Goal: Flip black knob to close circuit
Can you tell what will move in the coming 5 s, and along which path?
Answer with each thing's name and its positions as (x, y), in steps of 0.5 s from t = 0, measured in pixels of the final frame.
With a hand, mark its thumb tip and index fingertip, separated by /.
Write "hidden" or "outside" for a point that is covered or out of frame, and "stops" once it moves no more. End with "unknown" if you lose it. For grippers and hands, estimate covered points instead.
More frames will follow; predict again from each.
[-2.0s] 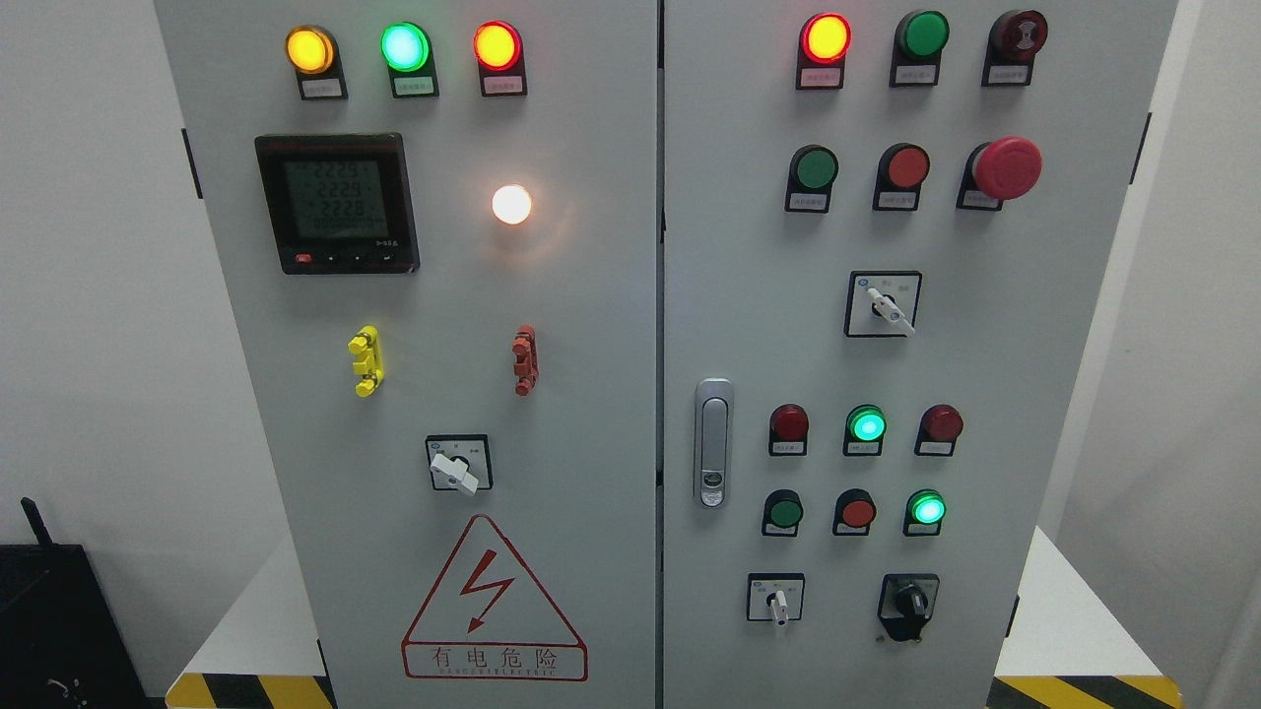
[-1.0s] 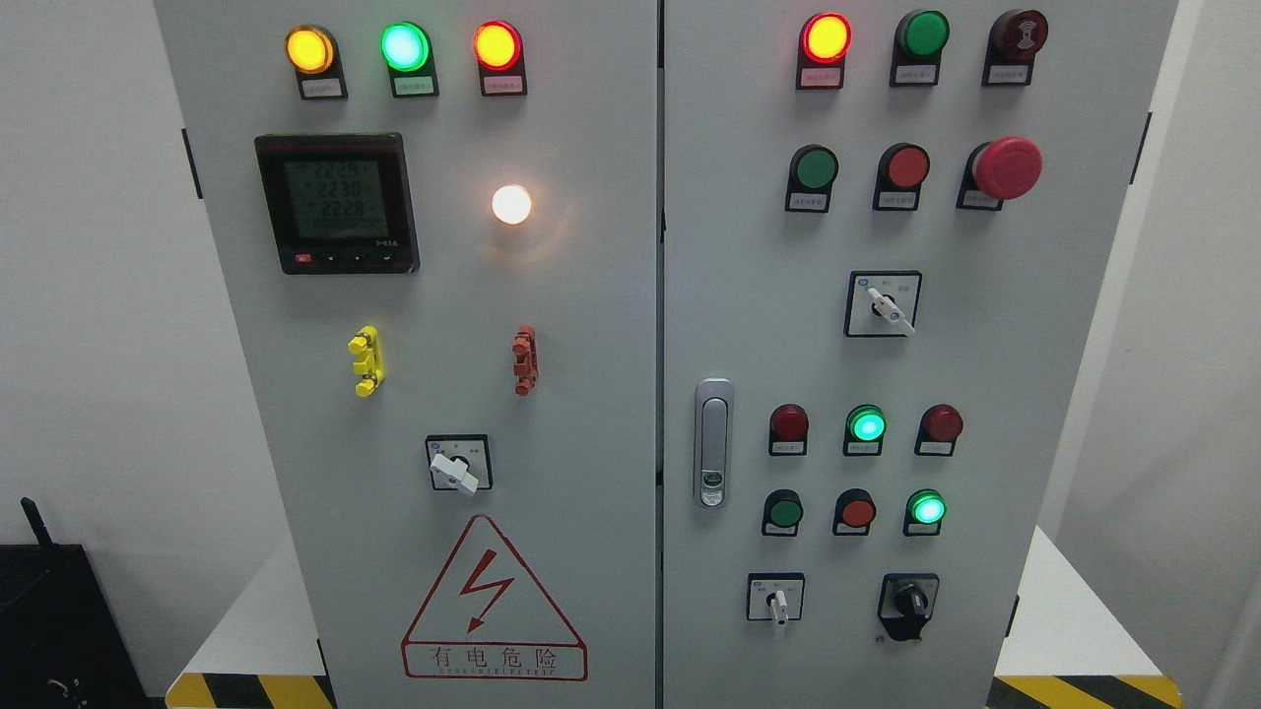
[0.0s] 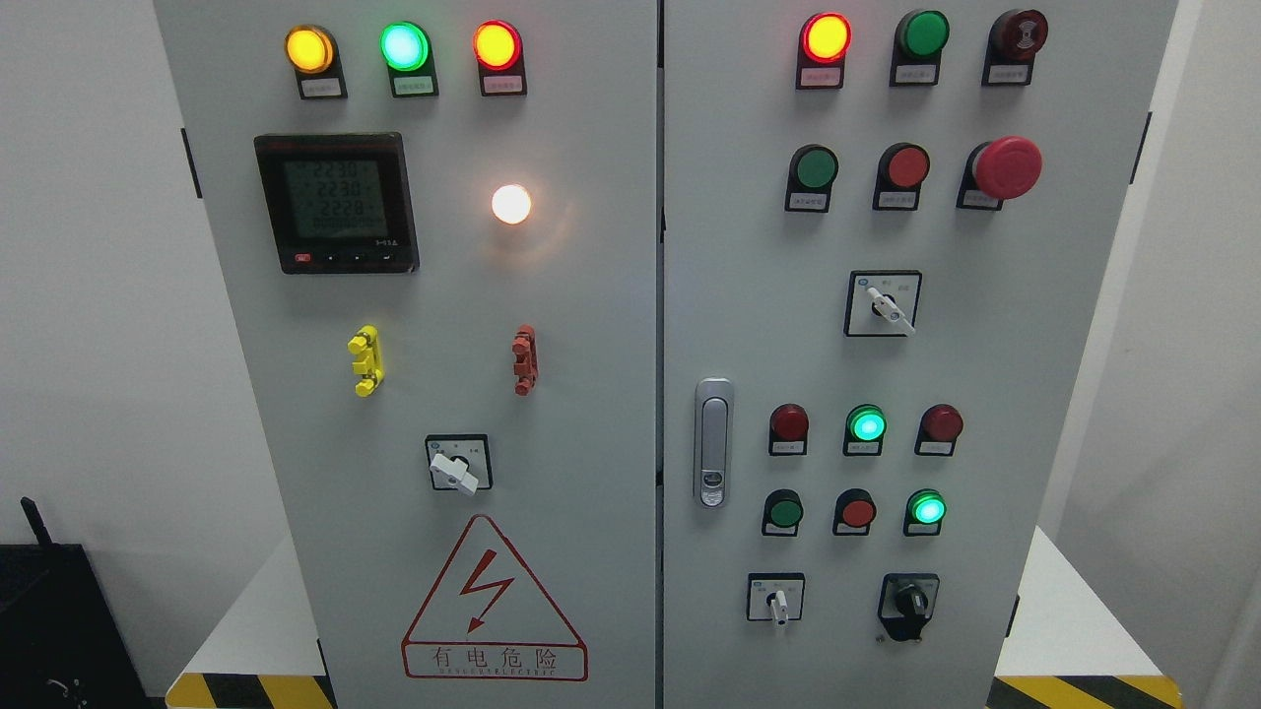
right robot hand: outside outside outside outside outside outside outside (910, 689)/(989, 668) (895, 674)/(973, 655) (891, 658)/(969, 643) (892, 644)/(968, 633)

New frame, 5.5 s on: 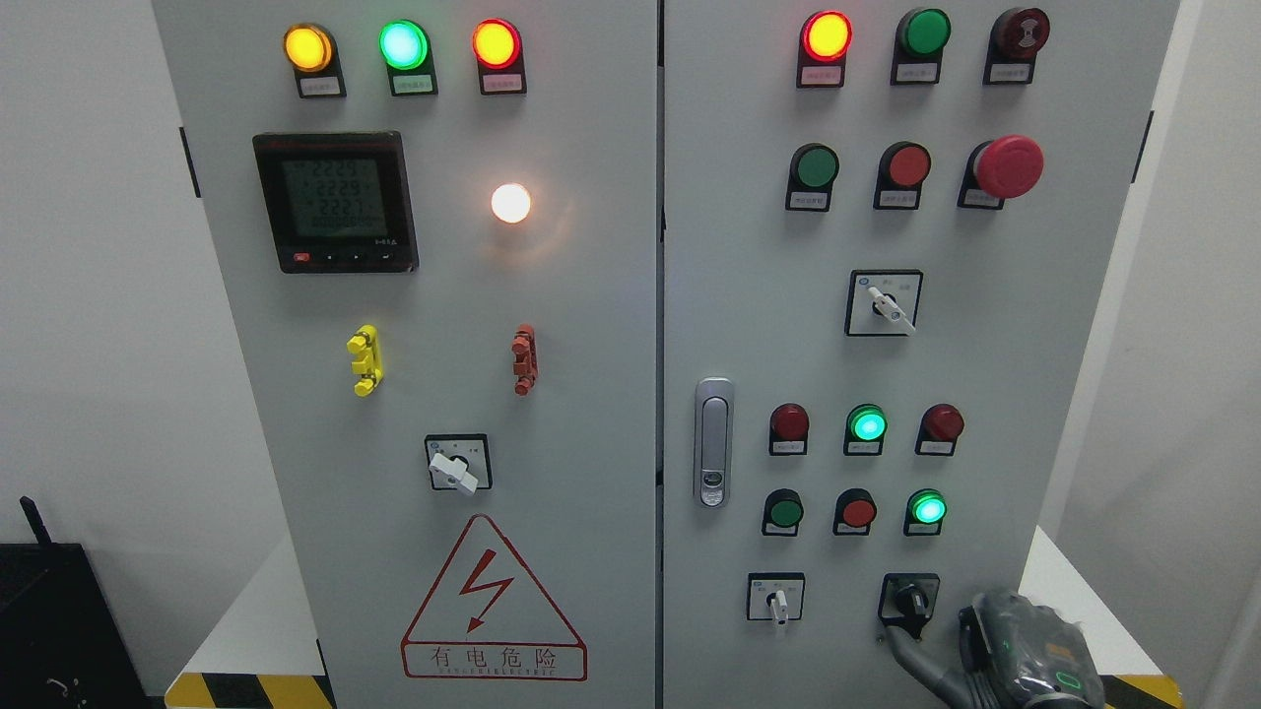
right robot hand: (893, 630)/(967, 622) (893, 630)/(969, 622) (898, 629)/(976, 621) (904, 629)/(983, 621) (914, 631)/(993, 623) (911, 632)/(991, 623) (891, 634)/(969, 627) (894, 650)/(945, 666) outside outside outside

